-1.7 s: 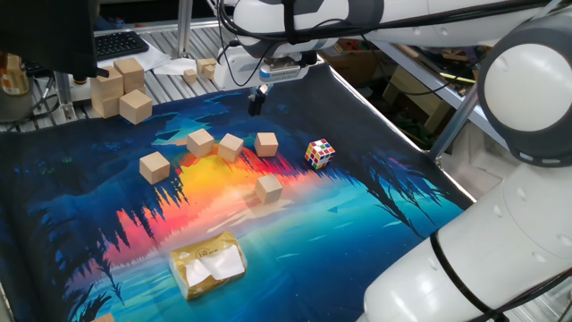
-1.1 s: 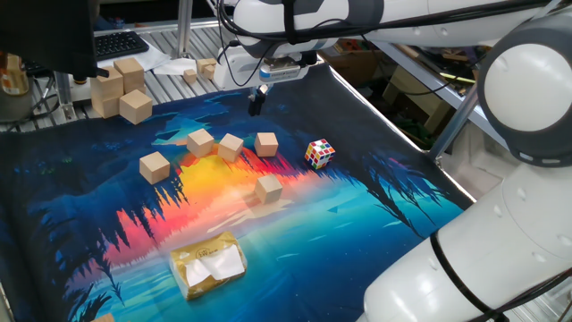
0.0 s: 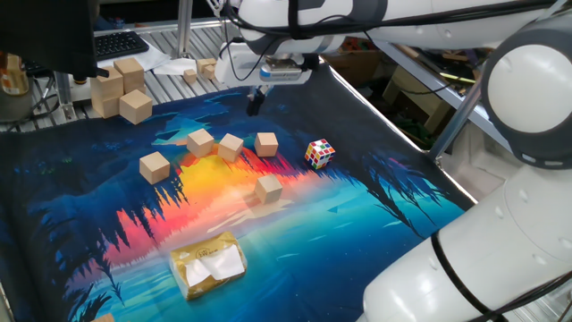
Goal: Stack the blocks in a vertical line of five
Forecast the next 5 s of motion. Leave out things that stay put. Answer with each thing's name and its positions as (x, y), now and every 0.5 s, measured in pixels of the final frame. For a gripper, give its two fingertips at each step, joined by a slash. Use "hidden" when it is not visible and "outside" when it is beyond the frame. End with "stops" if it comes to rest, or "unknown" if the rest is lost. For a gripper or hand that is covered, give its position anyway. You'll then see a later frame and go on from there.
gripper: (253, 114)/(253, 114) (244, 117)/(244, 117) (231, 122)/(231, 122) (221, 115)/(221, 115) (213, 111)/(213, 111) (204, 114)/(204, 114) (200, 113)/(200, 113) (200, 114)/(200, 114) (200, 113)/(200, 113) (200, 113)/(200, 113) (194, 116)/(194, 116)

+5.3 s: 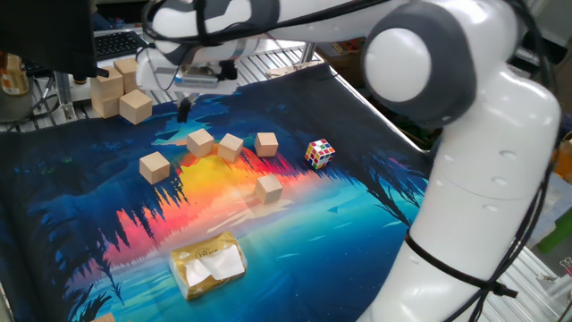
gripper: (183, 120)/(183, 120) (169, 131)/(169, 131) (164, 138)/(164, 138) (160, 144)/(160, 144) (160, 145)/(160, 145) (160, 144)/(160, 144) (160, 144)/(160, 144) (173, 141)/(142, 151) (167, 149)/(137, 161) (168, 155)/(138, 167) (168, 158)/(138, 170)

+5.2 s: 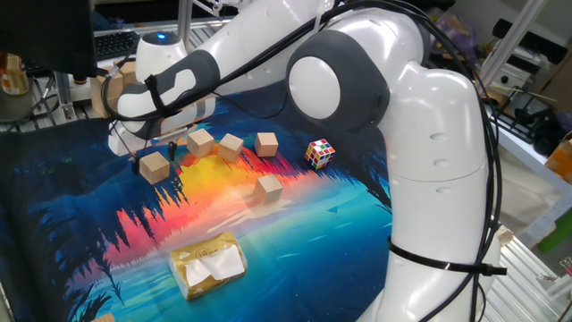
wooden cube: (155, 168) (154, 168) (154, 168) (153, 168) (153, 168) (156, 165) (162, 157) (169, 150) (179, 146) (191, 144) (197, 144)
gripper: (168, 159)/(138, 172) (168, 160)/(138, 173) (168, 161)/(138, 173) (168, 161)/(138, 173) (168, 161)/(138, 173) (162, 162)/(146, 168) (166, 154)/(148, 159) (180, 142)/(161, 146) (189, 141)/(171, 145) (204, 140)/(186, 143) (206, 141)/(187, 143)

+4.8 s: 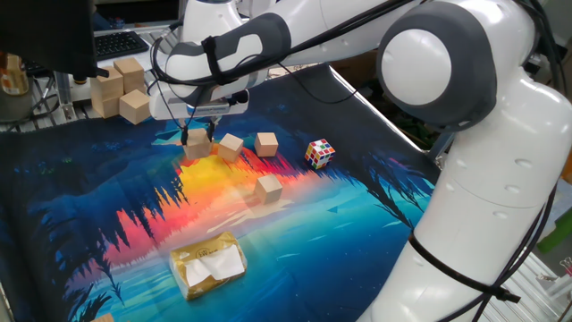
wooden cube: (197, 144) (197, 144) (197, 144) (197, 144) (197, 144) (205, 156) (216, 158) (231, 160) (245, 160) (261, 159) (265, 160)
gripper: (206, 141)/(187, 143) (206, 141)/(187, 143) (207, 140)/(188, 143) (207, 141)/(188, 142) (207, 140)/(188, 143) (211, 149)/(192, 151) (225, 154)/(206, 158) (238, 157)/(220, 161) (253, 155)/(236, 159) (268, 154)/(252, 159) (273, 157)/(259, 162)

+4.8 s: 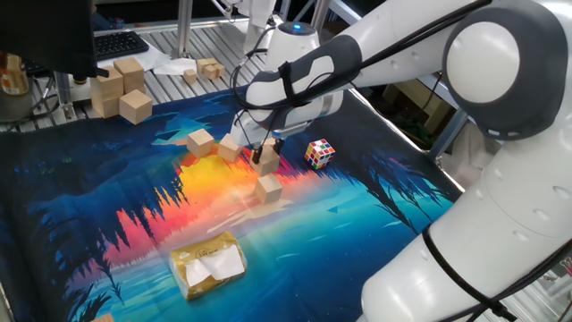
wooden cube: (265, 160) (265, 161) (265, 161) (267, 163) (268, 165) (271, 169) (274, 173) stops
gripper: (272, 156)/(257, 162) (273, 157)/(258, 162) (273, 157)/(258, 163) (274, 158)/(258, 162) (276, 161)/(260, 165) (277, 164)/(262, 169) (282, 170)/(267, 175) (283, 171)/(268, 176) stops

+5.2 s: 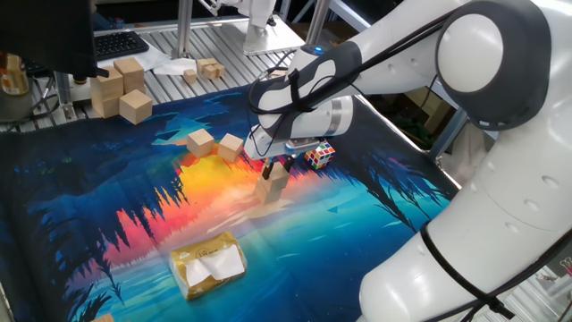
gripper: (282, 174)/(268, 178) (282, 174)/(267, 178) (281, 174)/(266, 178) (281, 175)/(266, 178) (281, 175)/(266, 178) (281, 175)/(266, 178) (288, 172)/(260, 178) (288, 163)/(258, 167) (283, 148)/(251, 149) (279, 145)/(246, 142) (272, 139)/(239, 132)

